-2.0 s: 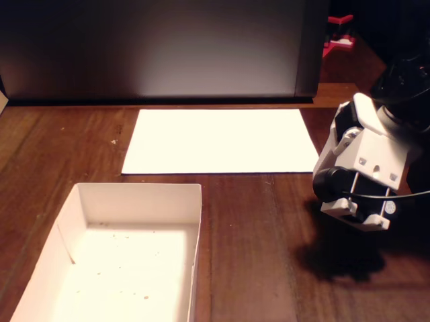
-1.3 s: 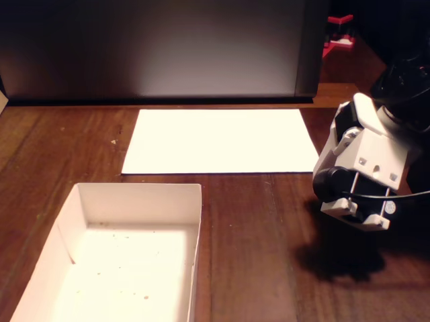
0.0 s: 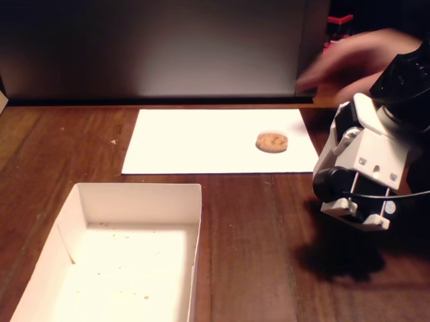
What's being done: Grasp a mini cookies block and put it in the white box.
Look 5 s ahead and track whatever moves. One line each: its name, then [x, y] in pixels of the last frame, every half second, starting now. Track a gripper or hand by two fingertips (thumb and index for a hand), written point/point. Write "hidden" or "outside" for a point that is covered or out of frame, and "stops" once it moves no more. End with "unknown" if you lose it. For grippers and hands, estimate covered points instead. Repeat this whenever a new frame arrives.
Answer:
chocolate chip cookie: hidden hidden hidden hidden [251, 103] [245, 109] [234, 119] [230, 123] stops
hand: [336, 100]/[297, 88] outside outside outside [261, 113]/[230, 99] outside outside outside outside outside outside
gripper: [328, 207]/[328, 207] [328, 207]/[328, 207] [328, 207]/[328, 207] [328, 207]/[328, 207] [328, 207]/[328, 207] [328, 207]/[328, 207] [328, 207]/[328, 207] [328, 207]/[328, 207] [319, 203]/[319, 203] [301, 186]/[299, 185] [289, 104]/[284, 100]

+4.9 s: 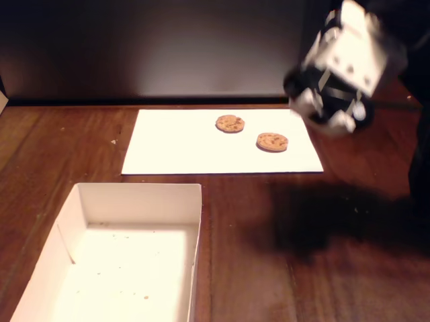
chocolate chip cookie: [272, 142] [272, 142] [272, 142] [272, 142] hidden hidden hidden [274, 144] [273, 141] hidden [225, 30]
gripper: [291, 121]/[287, 117] [289, 84]/[284, 80] [296, 117]/[286, 112] [286, 134]/[262, 123] [291, 154]/[257, 139] [289, 166]/[255, 153] [284, 162]/[256, 151] [283, 161]/[262, 152] [283, 160]/[261, 151] [270, 119]/[247, 106] [242, 56]/[214, 37]

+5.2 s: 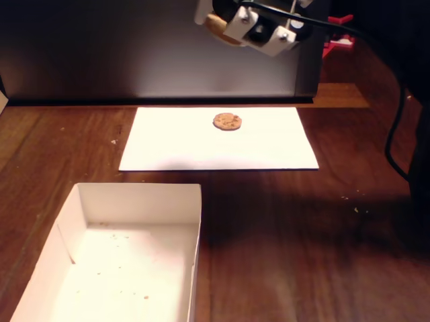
chocolate chip cookie: [225, 30] [181, 93] hidden hidden hidden [81, 292] stops
gripper: [223, 52]/[193, 32] [184, 119]/[145, 103] [142, 180]/[100, 169] [143, 250]/[101, 246] [136, 247]/[61, 239] [143, 229]/[142, 229] [150, 193]/[149, 193] [155, 116]/[155, 116] [198, 70]/[198, 70] [230, 49]/[230, 49] [241, 58]/[241, 58]

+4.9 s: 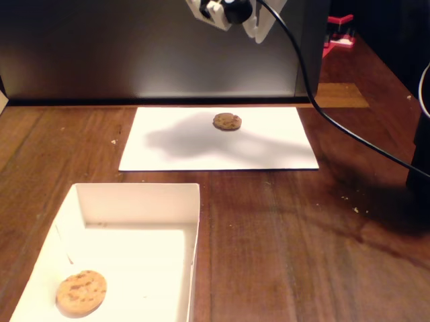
gripper: [242, 49]/[242, 48] [231, 77]/[231, 77] [226, 96]/[226, 96] [223, 109]/[223, 109] [232, 124]/[231, 124] [234, 111]/[215, 101] [233, 111]/[208, 98] [232, 126]/[207, 113] [237, 126]/[212, 115] [240, 130]/[215, 121] [237, 129]/[212, 119]

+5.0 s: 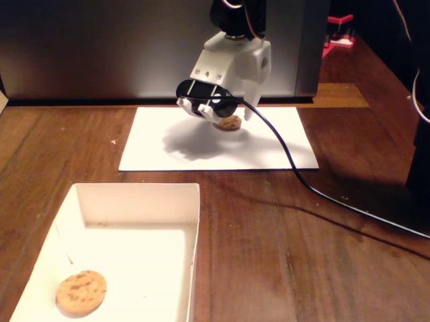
gripper: [237, 129]/[212, 119] [235, 135]/[210, 125] [235, 137]/[209, 127] [234, 138]/[214, 130] [233, 137]/[217, 131] [225, 95]/[217, 92] [229, 110]/[204, 101] [239, 127]/[211, 118] [239, 134]/[210, 125] [236, 140]/[208, 132] [234, 137]/[216, 131]

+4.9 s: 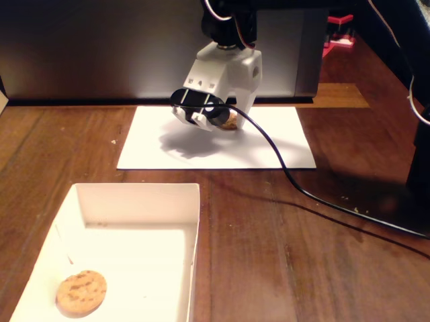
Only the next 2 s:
chocolate chip cookie: [225, 121] [225, 111] [219, 89] hidden [155, 80]
gripper: [234, 137]/[216, 131] [234, 136]/[216, 130] [223, 103]/[203, 95] [191, 91]/[164, 83] [182, 117]/[144, 110]

